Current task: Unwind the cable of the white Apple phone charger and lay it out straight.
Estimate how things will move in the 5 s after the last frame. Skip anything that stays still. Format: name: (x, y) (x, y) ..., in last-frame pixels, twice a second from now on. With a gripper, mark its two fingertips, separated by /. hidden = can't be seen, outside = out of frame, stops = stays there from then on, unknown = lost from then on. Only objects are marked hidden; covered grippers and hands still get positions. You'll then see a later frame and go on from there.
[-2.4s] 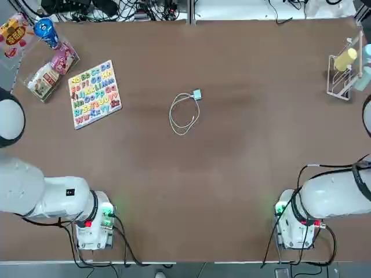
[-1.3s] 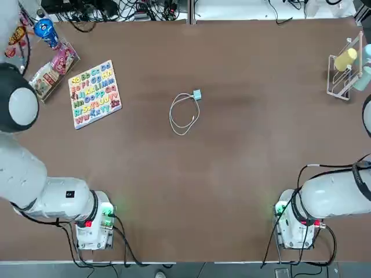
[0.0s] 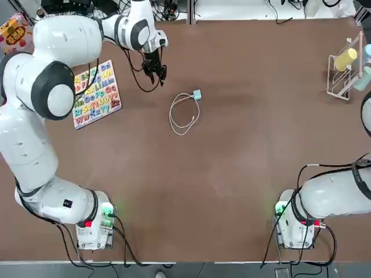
left gripper: (153, 83)/(162, 86) (160, 89)/(169, 91) (164, 93)/(173, 95) (167, 96)/(176, 98) (168, 98)/(177, 99) (170, 99)/(179, 101) (172, 101)/(180, 103) (174, 102)/(178, 103) (173, 102)/(175, 102) (169, 101)/(170, 102) (164, 100)/(166, 100)
right gripper: outside (282, 3)/(298, 16) (270, 8)/(284, 23) (259, 13)/(272, 29) (255, 17)/(267, 33) (254, 17)/(266, 34) (254, 17)/(266, 34) (254, 18)/(266, 35) (253, 19)/(265, 35) (253, 21)/(265, 37) (251, 23)/(263, 39)

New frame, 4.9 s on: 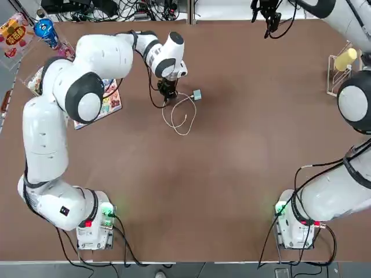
white phone charger with cable: (183, 111) (179, 109) (175, 108) (174, 108) (176, 112) (180, 125) (184, 138) (186, 146) (186, 150) (185, 155) (182, 158)
left gripper: (165, 101)/(167, 101) (159, 97)/(160, 97) (153, 94)/(154, 94) (152, 94)/(153, 94) (157, 101)/(159, 102) (167, 128)/(169, 129) (177, 156)/(179, 157) (179, 172)/(182, 173) (180, 179)/(182, 180) (179, 189)/(181, 190) (175, 195)/(178, 196)
right gripper: (253, 22)/(265, 38) (246, 27)/(259, 42) (244, 28)/(257, 43) (242, 29)/(255, 44) (241, 30)/(254, 45) (236, 35)/(248, 50) (232, 41)/(242, 56) (215, 57)/(224, 72) (203, 68)/(212, 82) (193, 82)/(203, 96) (191, 87)/(201, 100)

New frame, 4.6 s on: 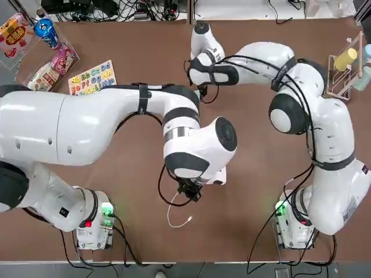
white phone charger with cable: (184, 156) (182, 158) (180, 160) (180, 160) (180, 160) (180, 159) (184, 155) (188, 147) (190, 140) (189, 136) (188, 133)
left gripper: (179, 192)/(181, 193) (174, 196)/(177, 197) (172, 199)/(174, 200) (171, 201)/(173, 202) (172, 199)/(174, 200) (172, 199)/(174, 200) (172, 198)/(174, 199) (172, 198)/(174, 199) (174, 187)/(176, 188) (173, 179)/(176, 180) (173, 173)/(175, 174)
right gripper: (191, 85)/(201, 99) (191, 87)/(201, 100) (192, 92)/(201, 103) (194, 94)/(201, 105) (195, 96)/(200, 103) (195, 95)/(200, 102) (196, 82)/(202, 89) (203, 60)/(209, 65) (205, 56)/(212, 60) stops

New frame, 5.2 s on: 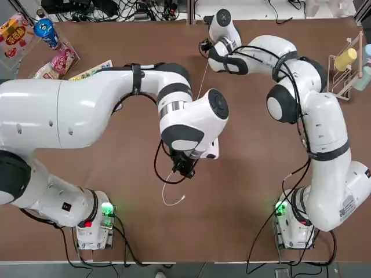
left gripper: (173, 171)/(175, 172) (173, 170)/(175, 171) (173, 171)/(180, 174) (168, 152)/(180, 157) (163, 128)/(180, 135) (158, 103)/(179, 112) (136, 79)/(159, 86) (110, 55)/(133, 60) (85, 31)/(108, 33) outside outside
right gripper: (206, 55)/(214, 58) (207, 58)/(214, 60) (206, 58)/(215, 61) (210, 53)/(220, 58) (214, 46)/(225, 54) (218, 40)/(231, 49) (236, 35)/(250, 41) (257, 30)/(273, 31) (278, 25)/(295, 22) (290, 20)/(309, 16) (300, 14)/(321, 11)

